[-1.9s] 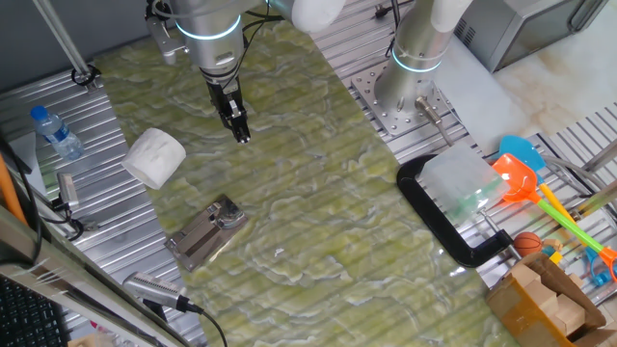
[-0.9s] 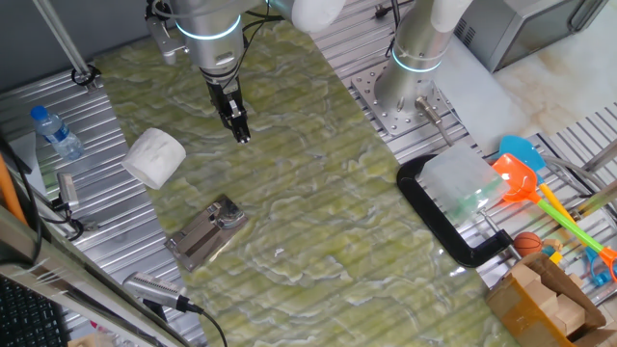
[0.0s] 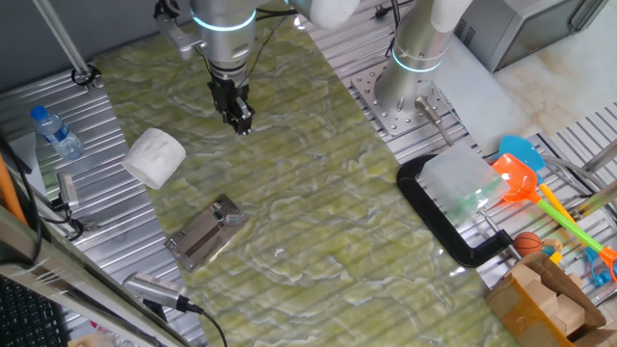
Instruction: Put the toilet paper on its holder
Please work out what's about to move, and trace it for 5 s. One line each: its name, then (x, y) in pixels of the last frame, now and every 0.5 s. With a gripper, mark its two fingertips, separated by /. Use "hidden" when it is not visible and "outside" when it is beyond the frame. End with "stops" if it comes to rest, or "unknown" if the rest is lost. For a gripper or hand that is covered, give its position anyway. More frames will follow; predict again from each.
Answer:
gripper: (241, 137)/(226, 118) (234, 131)/(232, 128) (233, 129)/(233, 129) (233, 129)/(233, 129) (232, 129)/(232, 129) (224, 127)/(224, 127) (210, 121)/(210, 121) (189, 123)/(189, 123) (181, 126)/(181, 126) (171, 126)/(171, 126) (163, 134)/(163, 134)

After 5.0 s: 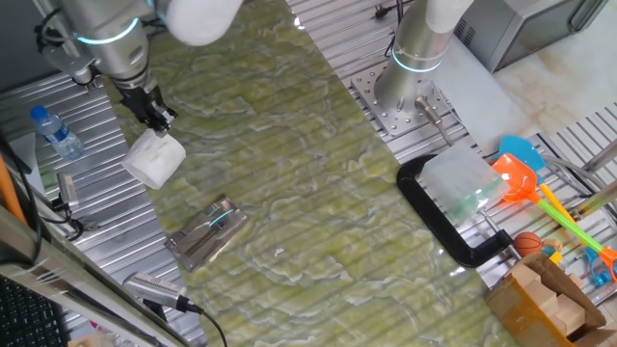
gripper: (163, 134)/(163, 134) (164, 134)/(164, 134) (167, 133)/(167, 133) (169, 137)/(162, 131) (170, 140)/(157, 129) (180, 139)/(155, 119) (177, 143)/(148, 119) (172, 146)/(143, 122) (167, 150)/(138, 127) (160, 158)/(131, 135) (161, 158)/(132, 137)

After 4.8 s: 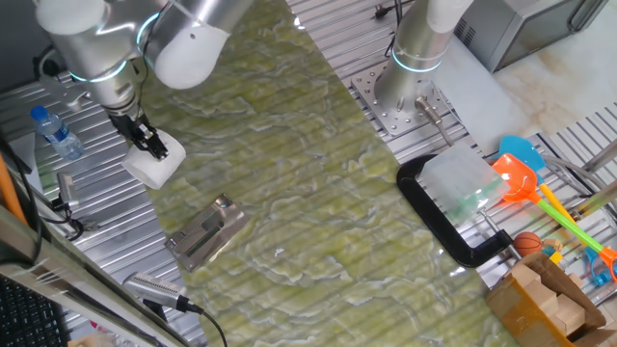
gripper: (161, 158)/(131, 136) (161, 156)/(132, 135) (161, 158)/(131, 141) (161, 159)/(131, 144) (161, 167)/(133, 149) (165, 167)/(135, 150) (167, 166)/(137, 149) stops

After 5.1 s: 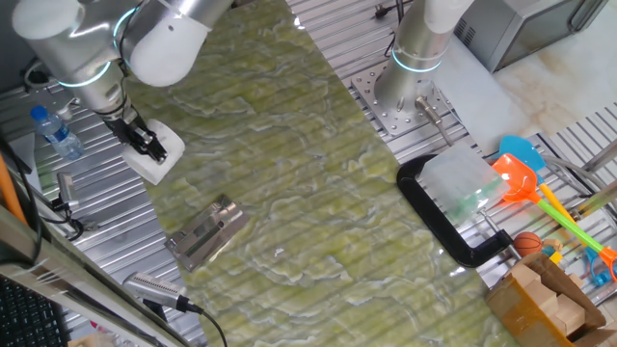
white toilet paper roll: (153, 151) (160, 147) (179, 149) (192, 151) (203, 151) (226, 155) (228, 155) (226, 161) stops
gripper: (161, 160)/(139, 146) (171, 156)/(149, 141) (186, 163)/(164, 146) (197, 164)/(176, 146) (207, 162)/(185, 144) (233, 166)/(210, 148) (235, 167)/(214, 149) (230, 175)/(210, 155) (229, 178)/(208, 159) (226, 180)/(207, 161) (230, 176)/(210, 158)

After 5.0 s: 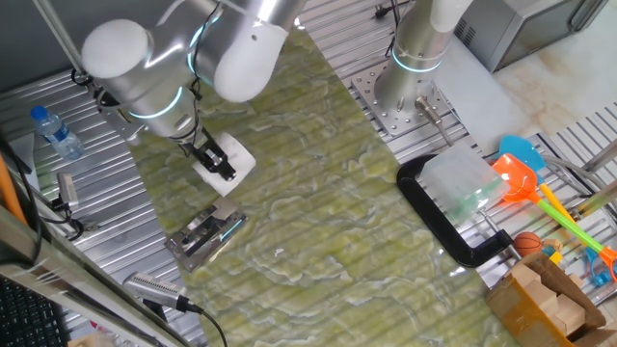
white toilet paper roll: (224, 164) (224, 164) (223, 164) (231, 173) (232, 174) (235, 179) (235, 181) (234, 186) (233, 190) stops
gripper: (230, 176)/(210, 158) (230, 176)/(211, 156) (230, 176)/(210, 157) (238, 183)/(217, 165) (240, 188)/(219, 169) (243, 192)/(222, 172) (244, 194)/(224, 174) (242, 199)/(222, 178) (241, 203)/(221, 182) stops

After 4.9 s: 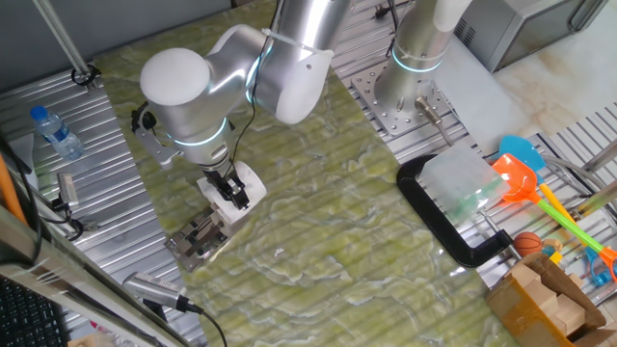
gripper: (241, 205)/(221, 184) (238, 208)/(219, 187) (236, 209)/(216, 188) stops

